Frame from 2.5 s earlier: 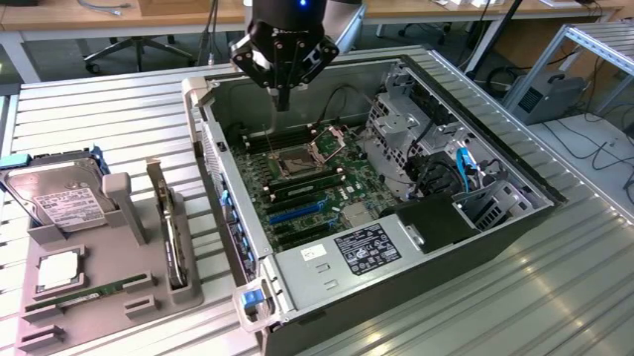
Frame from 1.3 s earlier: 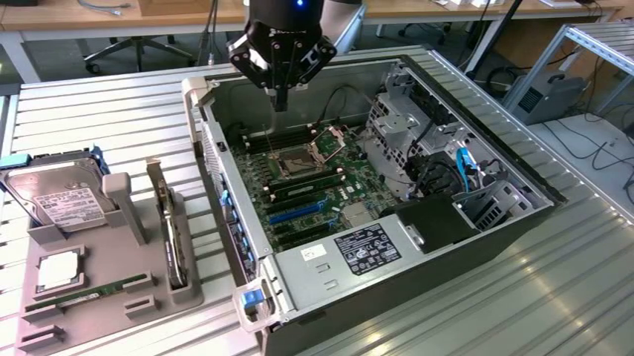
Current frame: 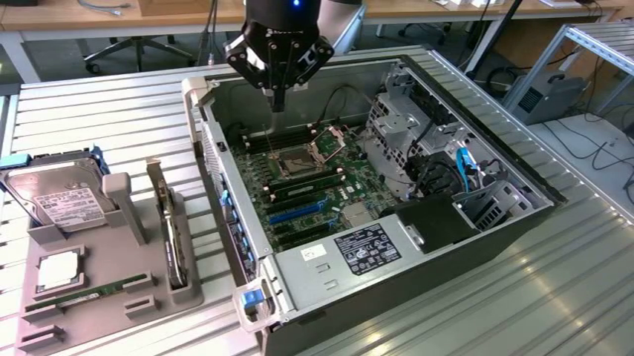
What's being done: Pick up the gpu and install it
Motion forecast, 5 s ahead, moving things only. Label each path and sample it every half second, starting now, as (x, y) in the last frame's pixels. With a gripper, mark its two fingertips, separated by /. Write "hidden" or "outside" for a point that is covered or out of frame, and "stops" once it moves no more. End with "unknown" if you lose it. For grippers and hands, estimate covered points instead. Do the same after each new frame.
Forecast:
gripper: (277, 107)/(276, 107) (275, 107)/(275, 107) (273, 108)/(273, 108) (272, 108)/(272, 108) (271, 108)/(271, 108) (270, 108)/(270, 108) (268, 109)/(268, 109) stops

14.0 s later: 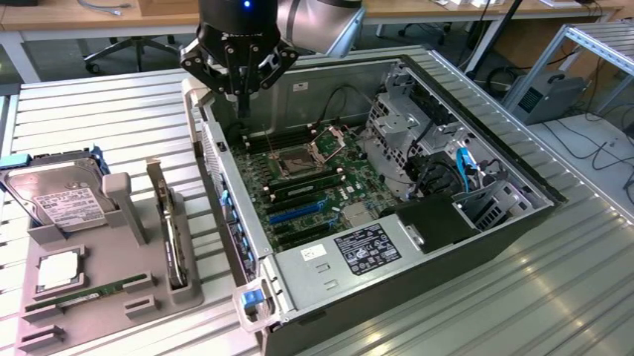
gripper: (243, 113)/(243, 113) (242, 113)/(242, 113) (241, 113)/(240, 113) (240, 113)/(239, 113) (238, 114)/(238, 114) (237, 114)/(236, 114) (235, 114)/(235, 114) (234, 114)/(233, 114) stops

